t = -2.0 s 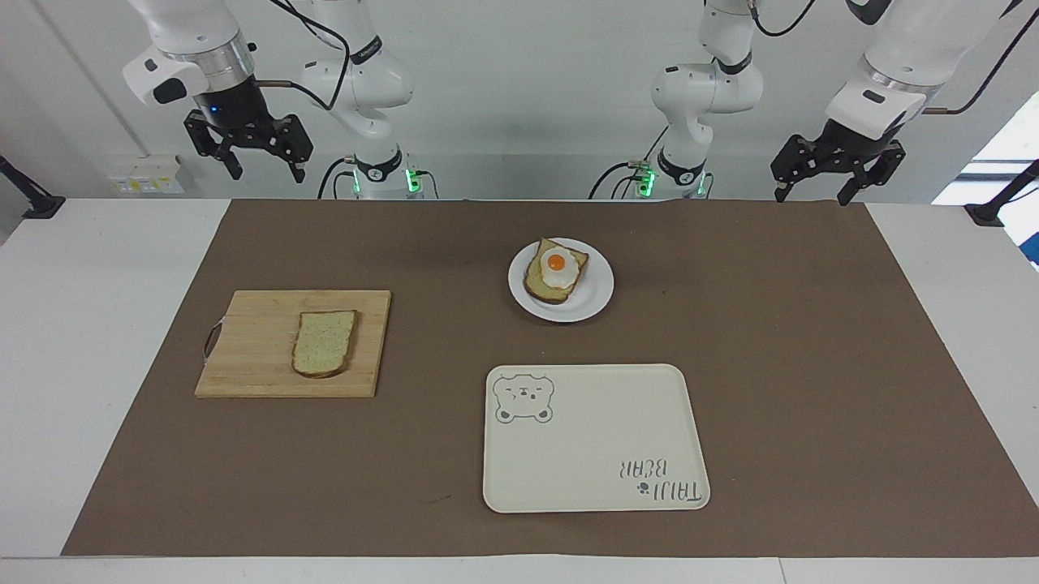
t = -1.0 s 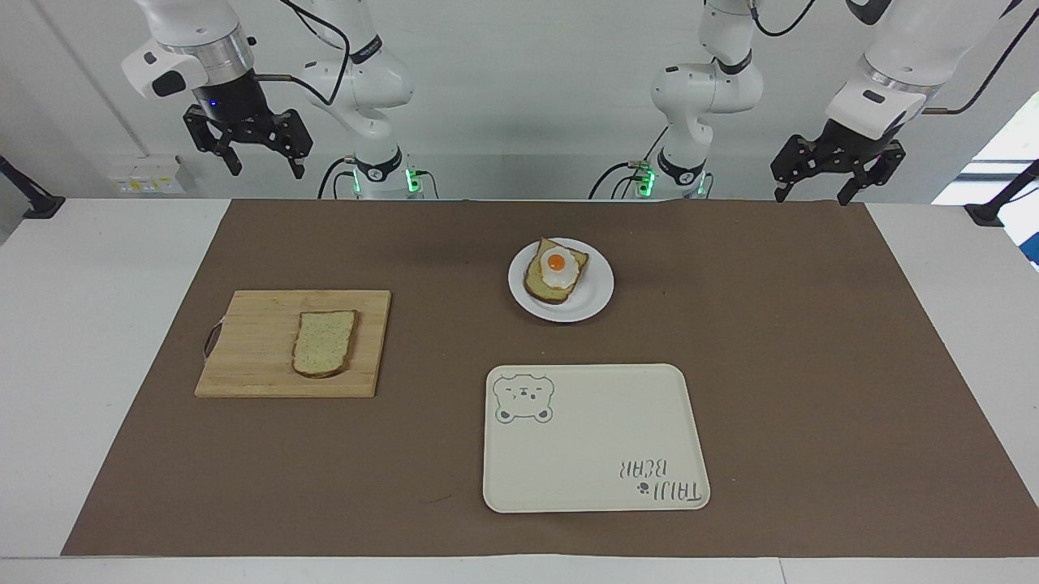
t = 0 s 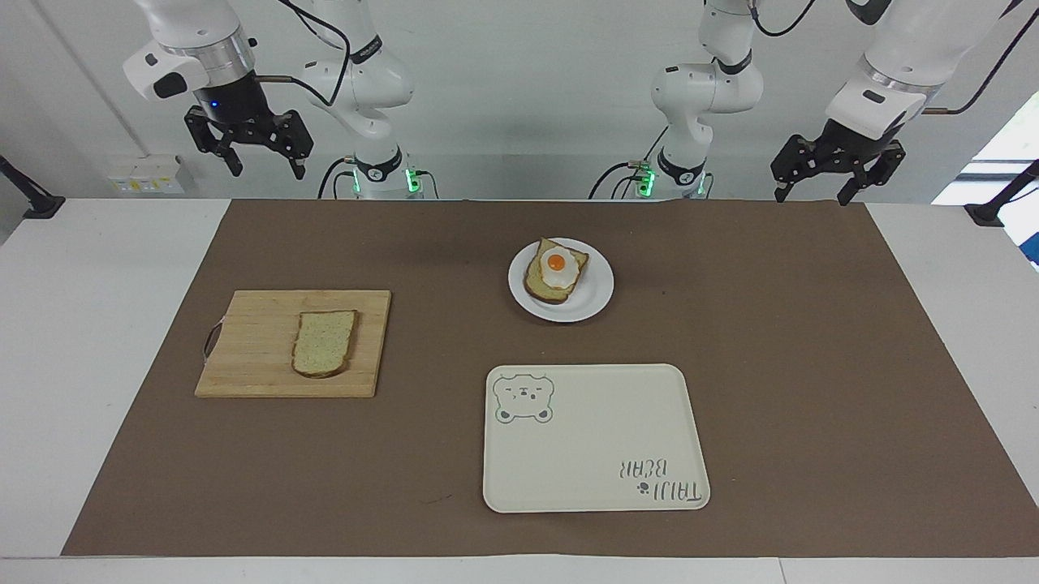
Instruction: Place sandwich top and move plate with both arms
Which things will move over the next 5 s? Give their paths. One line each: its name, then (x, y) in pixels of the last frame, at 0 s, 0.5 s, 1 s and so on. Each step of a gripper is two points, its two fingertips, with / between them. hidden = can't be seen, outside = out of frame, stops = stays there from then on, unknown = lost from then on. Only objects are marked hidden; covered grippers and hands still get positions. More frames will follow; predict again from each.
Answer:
robot's right gripper: (240, 171)/(299, 175) (241, 172)/(299, 175) (243, 173)/(301, 177) (244, 173)/(303, 177) (244, 170)/(303, 173) (247, 181)/(305, 184) (258, 225)/(313, 228) (262, 272)/(315, 273) (257, 315)/(307, 316) (261, 341)/(308, 340) (270, 350)/(314, 346)

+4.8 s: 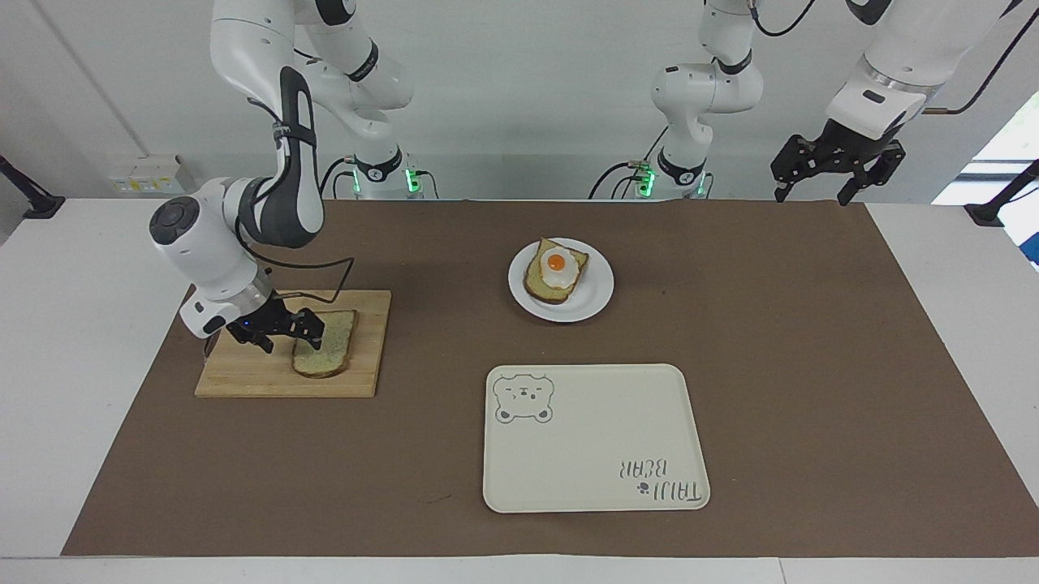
plain bread slice: (325, 342) (325, 342) (325, 342) (325, 342) (325, 342) (326, 341) (325, 335) (349, 314) (414, 304) (467, 288) (518, 275)
robot's right gripper: (271, 349)/(316, 346) (276, 349)/(319, 344) (286, 351)/(315, 347) (295, 350)/(302, 349) (297, 350)/(299, 350) (296, 348)/(299, 348) (294, 336)/(297, 336) (317, 315)/(320, 314) (384, 307)/(387, 306) (439, 292)/(442, 292) (489, 279)/(492, 279)

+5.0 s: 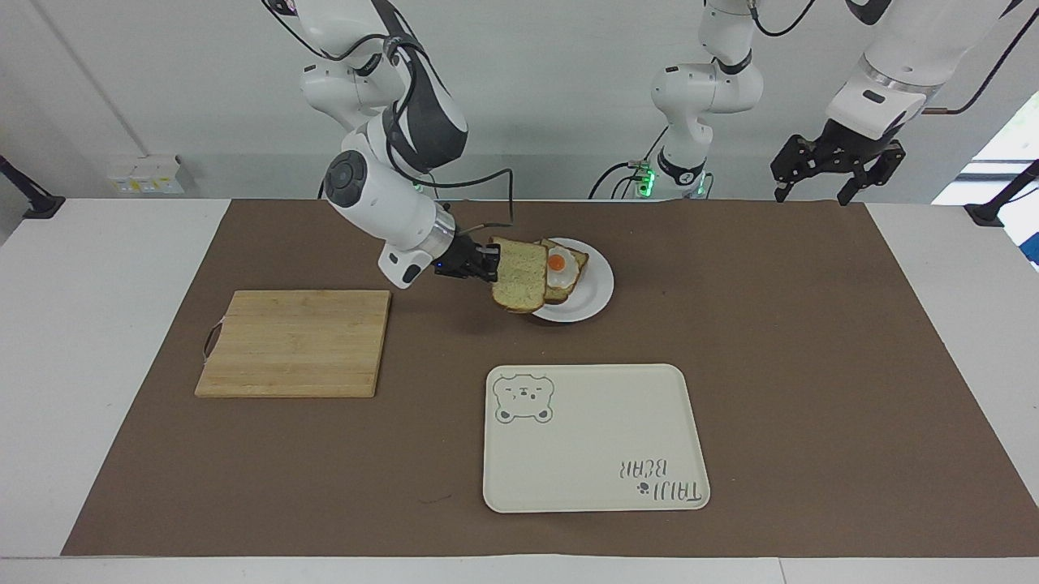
plain bread slice: (519, 274) (555, 263) stops
robot's left gripper: (783, 198)/(841, 200) (783, 198)/(841, 200) (783, 198)/(841, 200) (783, 198)/(841, 200) (783, 198)/(841, 200) (783, 198)/(841, 200) (783, 198)/(841, 200) (783, 198)/(841, 200) (782, 198)/(841, 200) (753, 190)/(802, 203) (731, 190)/(770, 214)
robot's right gripper: (491, 279)/(493, 278) (531, 267)/(533, 266) (544, 268)/(546, 267) (539, 272)/(541, 272) (535, 276)/(545, 274) (497, 293)/(536, 285) (411, 313)/(455, 308) (372, 307)/(421, 305) (353, 261)/(405, 259) (321, 228)/(375, 227) (275, 195)/(330, 197)

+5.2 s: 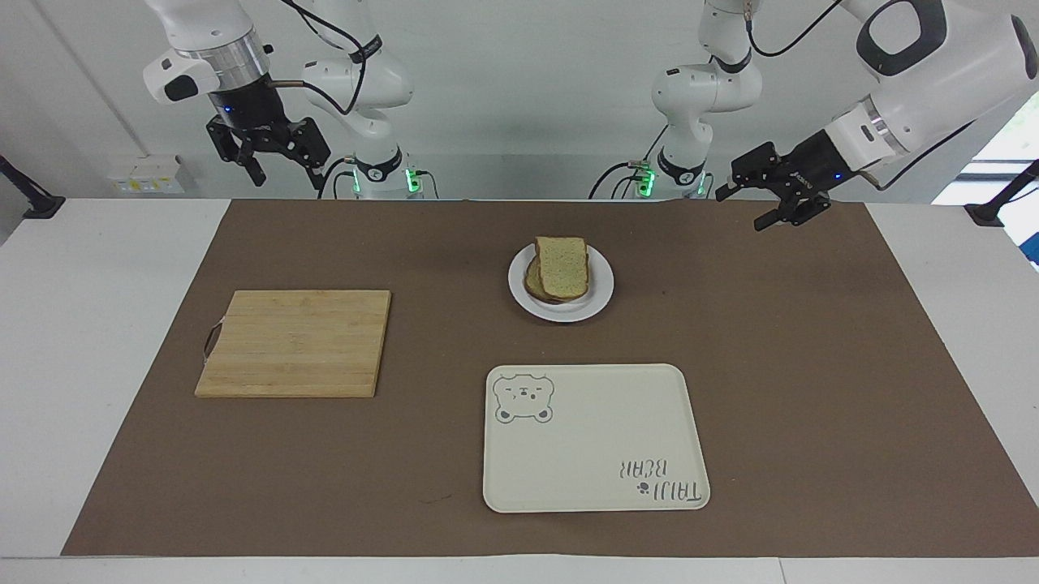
robot's left gripper: (721, 198)/(757, 225) (708, 211)/(738, 242) (695, 232)/(721, 262) (679, 257)/(701, 284) (649, 271)/(669, 296) (624, 277)/(637, 301) (611, 277)/(621, 300) (602, 268)/(611, 291) (599, 268)/(607, 288) (598, 274)/(601, 281) (599, 277)/(600, 279)
robot's right gripper: (263, 182)/(318, 186) (220, 164)/(272, 173) (221, 177)/(276, 185) (221, 177)/(276, 185) (227, 178)/(283, 186) stops

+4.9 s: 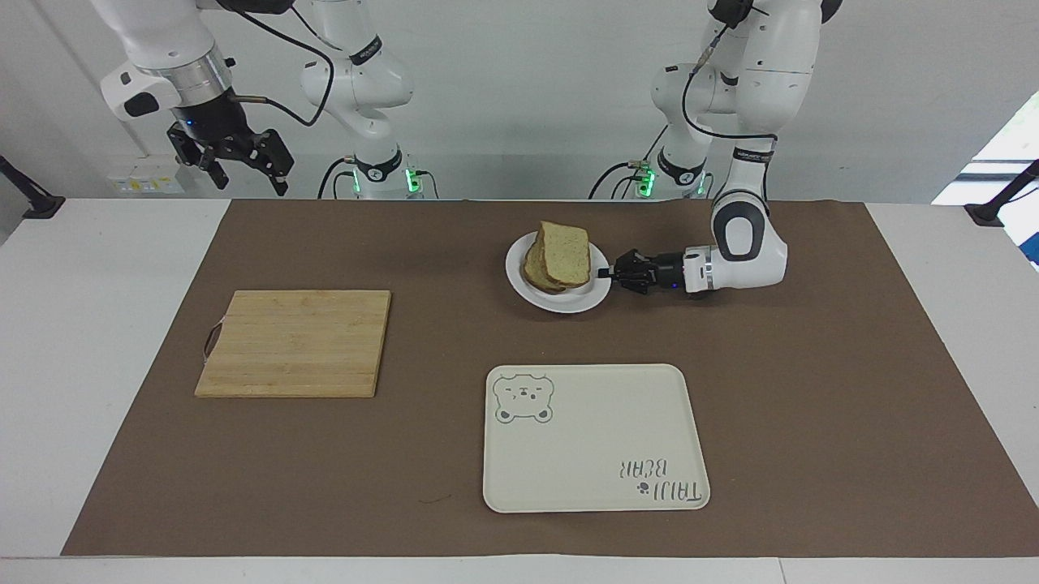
plain bread slice: (565, 253) (574, 262) (575, 266) (578, 267) (591, 271) (607, 287) (616, 304) (620, 331) (622, 368) (620, 389) (612, 400)
round white plate: (558, 271) (558, 271) (558, 274) (561, 277) (573, 282) (588, 299) (597, 315) (600, 344) (604, 381) (602, 400) (598, 412)
egg-topped bread slice: (552, 261) (552, 263) (552, 266) (555, 267) (565, 271) (580, 286) (587, 302) (591, 329) (594, 366) (594, 387) (588, 399)
fried egg: hidden (560, 260) (560, 261) (563, 263) (574, 266) (589, 281) (597, 297) (600, 324) (604, 360) (602, 380) (596, 392)
robot's left gripper: (599, 277)/(600, 279) (599, 277)/(600, 278) (600, 278)/(601, 280) (605, 279)/(606, 281) (621, 282)/(622, 283) (639, 298)/(640, 300) (650, 314)/(650, 315) (656, 340)/(657, 341) (658, 373)/(659, 374) (657, 392)/(657, 392) (646, 403)/(647, 404)

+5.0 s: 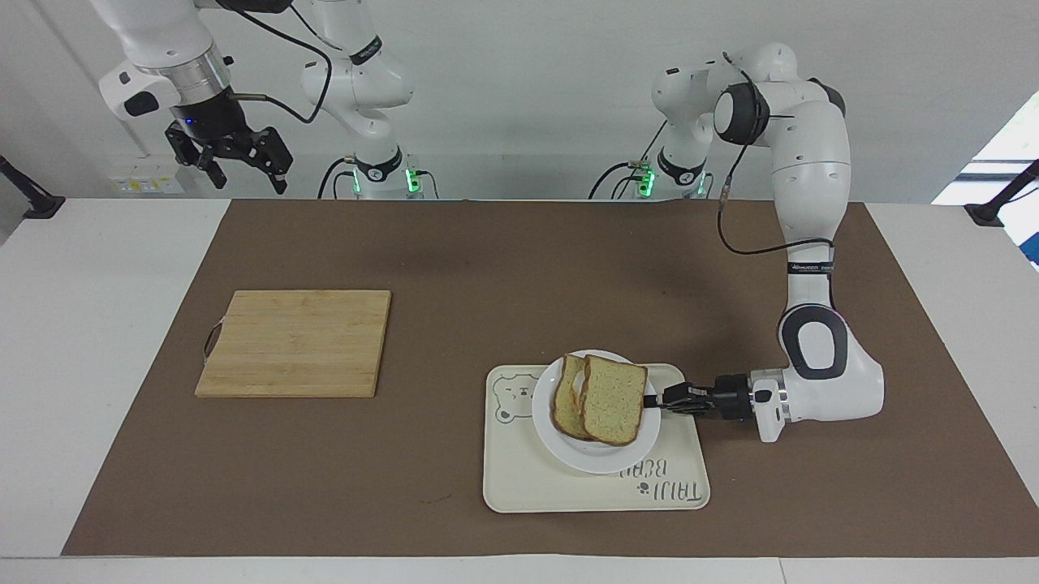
robot's left gripper: (646, 404)/(647, 404) (650, 406)/(653, 409) (661, 401)/(672, 414) (680, 394)/(696, 407) (717, 387)/(749, 398) (769, 377)/(815, 383) (788, 371)/(838, 371) (789, 331)/(840, 331) (793, 259)/(846, 260) (788, 210)/(842, 213) (798, 210)/(853, 211)

